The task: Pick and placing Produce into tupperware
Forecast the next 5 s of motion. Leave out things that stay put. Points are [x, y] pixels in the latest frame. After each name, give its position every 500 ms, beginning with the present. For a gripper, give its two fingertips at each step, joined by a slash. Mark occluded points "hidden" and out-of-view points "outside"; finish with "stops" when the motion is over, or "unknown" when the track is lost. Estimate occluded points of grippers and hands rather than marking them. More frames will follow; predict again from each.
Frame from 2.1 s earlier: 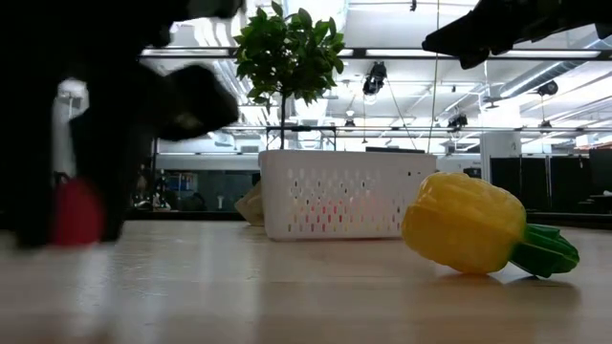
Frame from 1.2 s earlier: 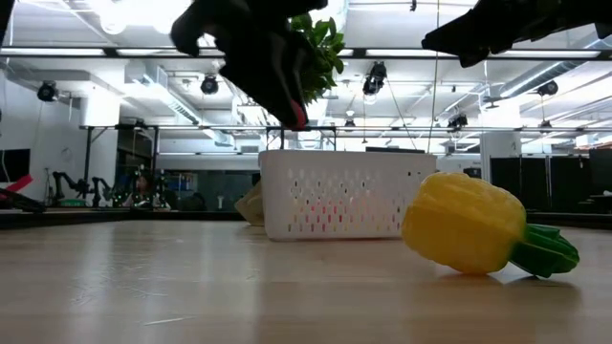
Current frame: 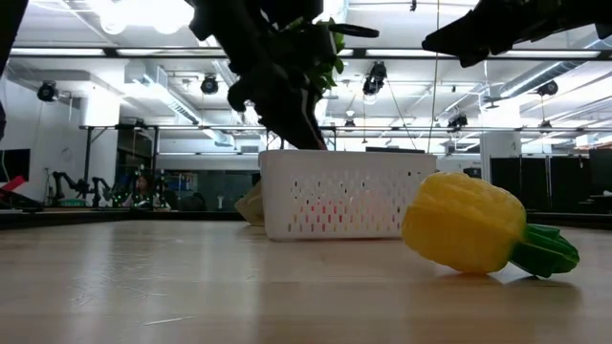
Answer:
robot's left gripper: [327, 149]/[324, 151] [327, 156]/[324, 158] [327, 156]/[323, 159] [341, 135]/[336, 139] [370, 71]/[362, 72] [392, 4]/outside [433, 52]/[429, 37] [467, 91]/[469, 68] [460, 106]/[483, 70] [465, 181]/[501, 179] [461, 216]/[495, 228]

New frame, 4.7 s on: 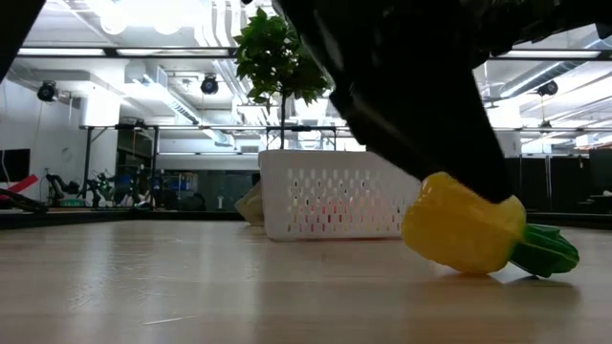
yellow toy pineapple: [483, 227] [483, 227] [482, 226] [497, 208] [447, 109] [378, 89] [356, 145] [352, 177] [352, 198] stops
robot's left gripper: [467, 193]/[506, 195] [460, 245]/[492, 268] [466, 249]/[484, 263] [479, 233]/[494, 245] [436, 134]/[441, 131] [373, 104]/[375, 102] [348, 159]/[352, 161] [352, 163]/[360, 162] [379, 39]/[383, 26] outside outside
robot's right gripper: [426, 45]/[424, 48] [426, 46]/[424, 49] [427, 49]/[425, 52] [427, 49]/[425, 52] [422, 26]/[420, 31] [423, 22]/[420, 27] [423, 22]/[421, 27] [423, 23]/[421, 28] [425, 32]/[423, 37] [425, 32]/[423, 37] [426, 38]/[424, 42]

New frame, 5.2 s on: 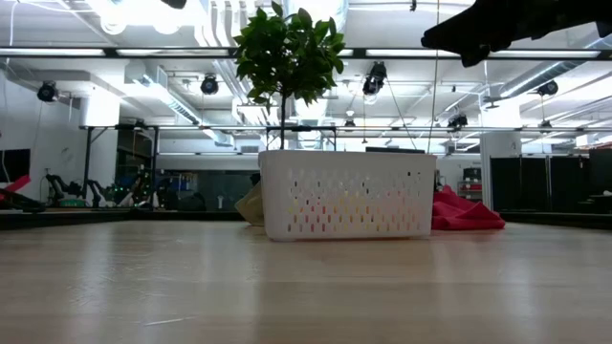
robot's left gripper: outside [186, 7]/[186, 7] [150, 32]/[150, 32] [145, 78]/[145, 78] [147, 85]/[147, 85] stops
robot's right gripper: [426, 38]/[423, 42] [426, 40]/[424, 44] [426, 43]/[424, 47] [426, 44]/[424, 48] [464, 26]/[463, 26] [479, 32]/[479, 32] [470, 70]/[470, 70] [487, 73]/[487, 73] [488, 89]/[488, 89] [487, 97]/[487, 97] [487, 96]/[487, 96]

